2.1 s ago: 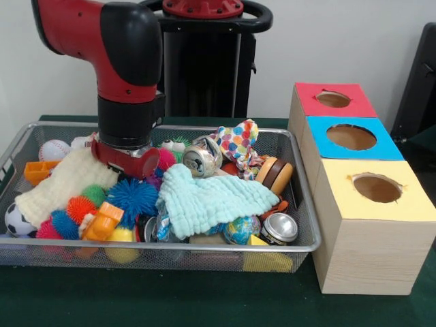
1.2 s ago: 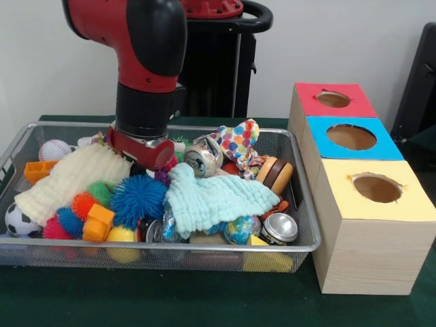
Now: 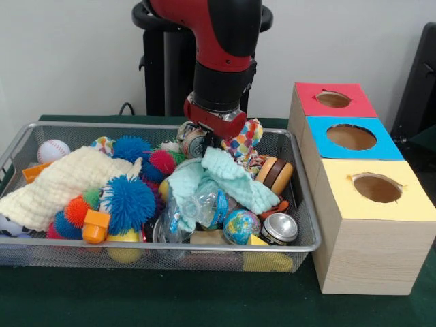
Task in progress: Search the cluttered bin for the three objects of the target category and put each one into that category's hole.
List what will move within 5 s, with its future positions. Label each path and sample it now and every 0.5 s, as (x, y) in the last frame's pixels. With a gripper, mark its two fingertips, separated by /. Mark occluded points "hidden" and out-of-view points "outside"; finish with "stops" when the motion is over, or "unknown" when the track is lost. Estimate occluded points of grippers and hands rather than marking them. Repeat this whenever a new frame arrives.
mint green cloth: (215, 184) (215, 181) (214, 182) (214, 183) (213, 184) (210, 189) (201, 199) (196, 202) (195, 202) (194, 201) (193, 199)
cream cloth: (64, 185) (64, 185) (64, 185) (64, 185) (64, 185) (62, 185) (57, 186) (54, 186) (53, 187) (52, 187) (48, 188)
blue puffer ball with eyes: (127, 203) (127, 203) (127, 203) (127, 203) (127, 203) (124, 203) (117, 204) (115, 204) (114, 204) (113, 204) (110, 204)
crumpled polka-dot paper: (241, 140) (242, 141) (249, 142) (255, 142) (257, 141) (256, 140) stops
gripper: (205, 160)/(205, 160) (207, 158)/(207, 158) (230, 154)/(230, 154) (251, 153)/(251, 153) (257, 159)/(257, 159) (230, 170)/(230, 170) (191, 186)/(191, 186) (169, 201)/(169, 201) (168, 201)/(168, 201) (160, 202)/(160, 202) (137, 202)/(137, 202)

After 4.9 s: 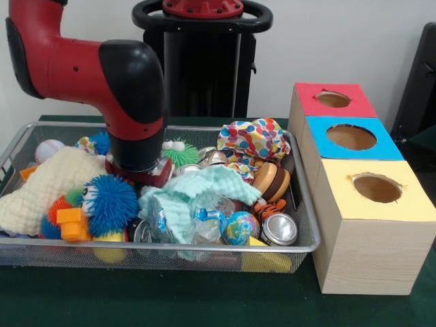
cream cloth: (50, 187) (41, 192) (36, 194) (35, 191) (36, 190) (38, 189) stops
gripper: (138, 202)/(138, 202) (107, 204)/(107, 204) (65, 193)/(65, 193) (29, 181)/(29, 181) (30, 174)/(30, 174) (58, 168)/(58, 168) (88, 164)/(88, 164) (135, 181)/(135, 181) (190, 174)/(190, 174) (188, 169)/(188, 169) (185, 158)/(185, 158)

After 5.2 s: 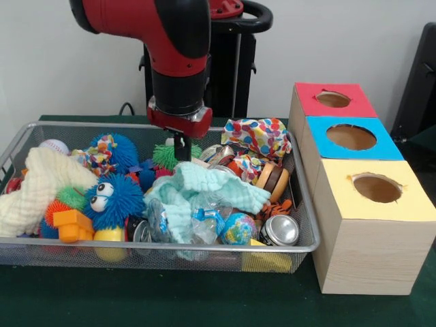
gripper: (180, 158)/(180, 158) (154, 157)/(154, 157) (155, 154)/(155, 154) (148, 153)/(148, 153) (137, 152)/(137, 152) (144, 156)/(144, 156) (181, 159)/(181, 159) (225, 170)/(225, 170) (242, 185)/(242, 185) (252, 198)/(252, 198) (255, 203)/(255, 203)

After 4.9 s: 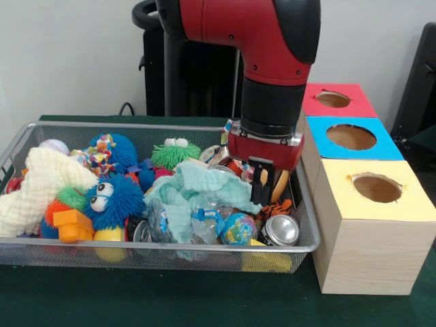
gripper: (253, 200)/(253, 200) (256, 205)/(256, 205) (256, 214)/(256, 214) (256, 215)/(243, 212) (262, 215)/(239, 208) (281, 206)/(257, 201) (289, 202)/(266, 197) (283, 210)/(261, 204) (282, 213)/(259, 207) (272, 219)/(270, 219) (269, 218)/(269, 218)

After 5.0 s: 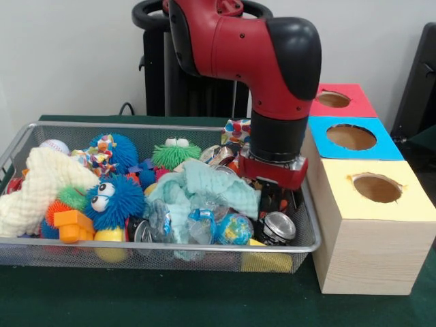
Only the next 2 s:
orange striped tiger toy: (272, 207) (250, 186) (201, 165) (200, 147) (208, 136)
mint green cloth: (198, 195) (187, 190) (174, 194) stops
gripper: (253, 202)/(253, 202) (214, 174)/(214, 174) (185, 159)/(185, 159) (201, 135)/(201, 135) (227, 115)/(227, 115)

